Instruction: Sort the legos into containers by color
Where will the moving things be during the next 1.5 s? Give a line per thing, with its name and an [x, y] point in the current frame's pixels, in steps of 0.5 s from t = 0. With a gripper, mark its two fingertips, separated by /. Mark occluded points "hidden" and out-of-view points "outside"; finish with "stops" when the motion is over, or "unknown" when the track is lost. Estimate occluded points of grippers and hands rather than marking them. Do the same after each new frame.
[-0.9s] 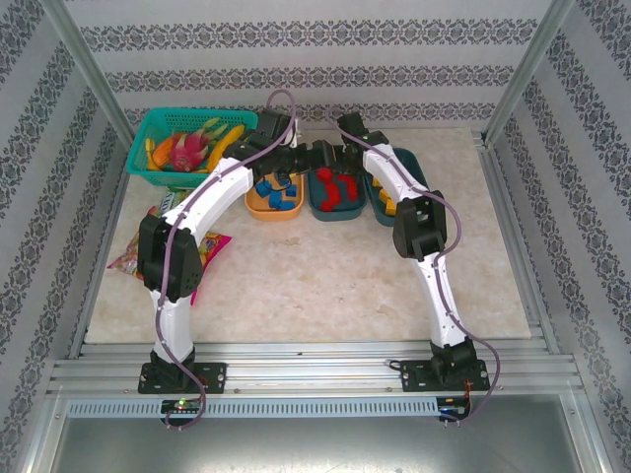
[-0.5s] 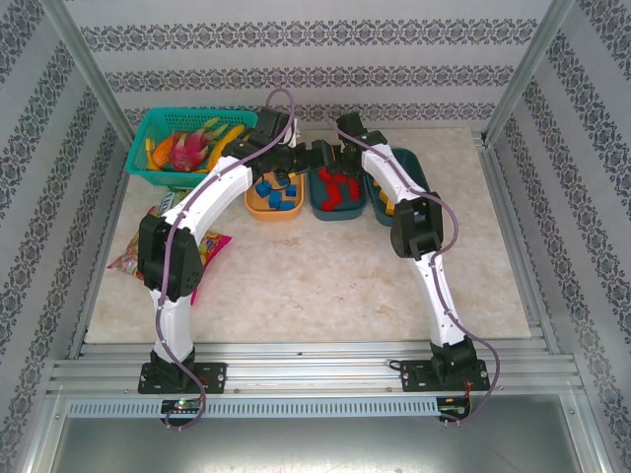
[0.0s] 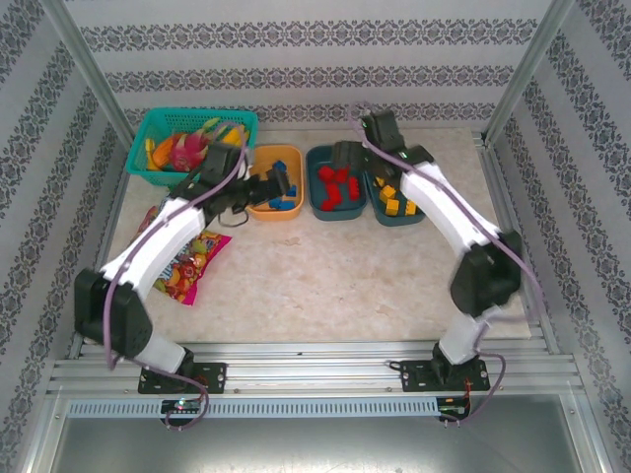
robot's left gripper: [257, 198]/[287, 186] [167, 241]/[206, 235] [166, 247]/[202, 243] [185, 225]/[218, 223]
robot's right gripper: [343, 155]/[377, 158] [410, 233]/[447, 234] [411, 216]/[444, 217] [411, 215]/[444, 216]

